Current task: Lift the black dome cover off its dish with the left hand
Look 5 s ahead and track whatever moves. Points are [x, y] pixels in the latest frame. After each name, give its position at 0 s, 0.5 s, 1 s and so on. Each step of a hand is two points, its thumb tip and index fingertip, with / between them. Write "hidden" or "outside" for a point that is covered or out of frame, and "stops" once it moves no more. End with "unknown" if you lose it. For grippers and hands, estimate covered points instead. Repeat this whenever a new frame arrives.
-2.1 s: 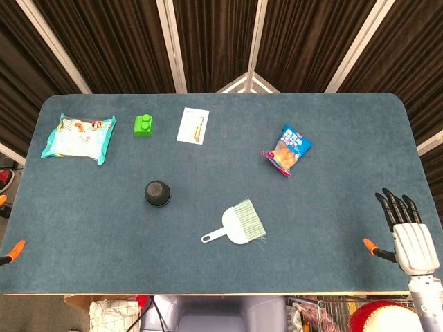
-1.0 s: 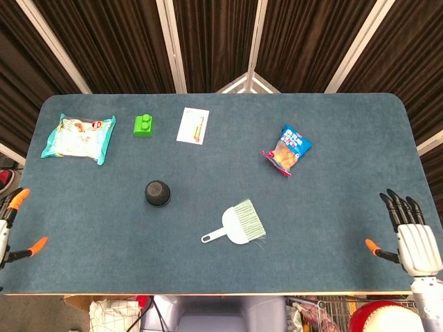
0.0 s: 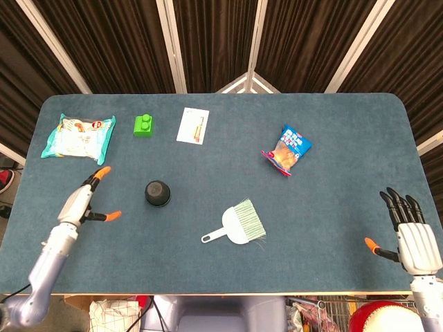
black dome cover: [157, 192] [157, 192] [157, 192] [158, 192] [158, 194] [159, 196] [159, 195] [160, 193] [159, 187] [160, 184] [161, 182]
black dish: [158, 195] [158, 195] [158, 195] [159, 195] [159, 197] [160, 199] [160, 198] [160, 195] [160, 190] [160, 186] [161, 185]
left robot hand: [120, 212]/[110, 167] [146, 209]/[137, 167] [158, 213]/[152, 172] [165, 212]/[158, 172] [165, 212]/[158, 171] [164, 212]/[158, 170] [164, 212]/[160, 172] [162, 208]/[158, 171] [163, 204]/[158, 165] [163, 202]/[160, 158] [163, 203]/[162, 153]
right robot hand: [365, 239]/[380, 192] [365, 237]/[379, 192] [361, 239]/[374, 193] [361, 239]/[374, 193] [360, 240]/[373, 193] [359, 240]/[372, 194] [358, 240]/[371, 194] [358, 241]/[370, 194] [359, 240]/[372, 194] [366, 236]/[380, 191] [377, 231]/[392, 187]

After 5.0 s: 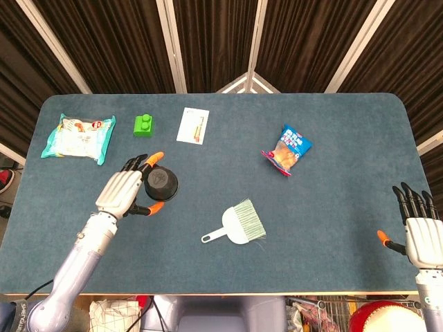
black dome cover: [161, 182] [167, 179] [150, 184] [158, 177] [144, 186] [160, 187] [150, 191] [155, 193] [159, 194] stops
black dish: [161, 185] [168, 181] [151, 186] [160, 179] [146, 188] [162, 188] [151, 193] [156, 196] [159, 197] stops
left robot hand: [163, 203]/[163, 153] [170, 201]/[170, 146] [153, 204]/[152, 156] [162, 199]/[158, 145] [148, 204]/[145, 159] [164, 208]/[163, 154] [153, 209]/[151, 165] [157, 210]/[156, 170] [159, 210]/[160, 173] [159, 207]/[161, 174] [157, 204]/[158, 171]
right robot hand: [378, 231]/[393, 187] [379, 230]/[397, 186] [376, 232]/[394, 187] [374, 234]/[391, 188] [371, 234]/[388, 189] [370, 236]/[387, 191] [368, 235]/[383, 190] [366, 235]/[380, 190] [363, 236]/[378, 191] [362, 236]/[375, 191] [360, 238]/[373, 192]

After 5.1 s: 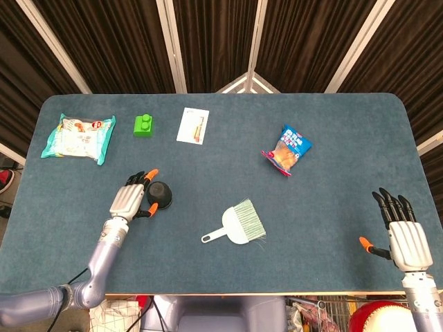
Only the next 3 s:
black dome cover: [159, 194] [161, 193] [167, 189] [183, 187] [193, 191] stops
left robot hand: [156, 203]/[158, 170] [160, 203]/[160, 169] [166, 199]/[166, 163] [182, 197]/[185, 162] [190, 205]/[196, 170] [148, 210]/[146, 170] [89, 212]/[75, 167]

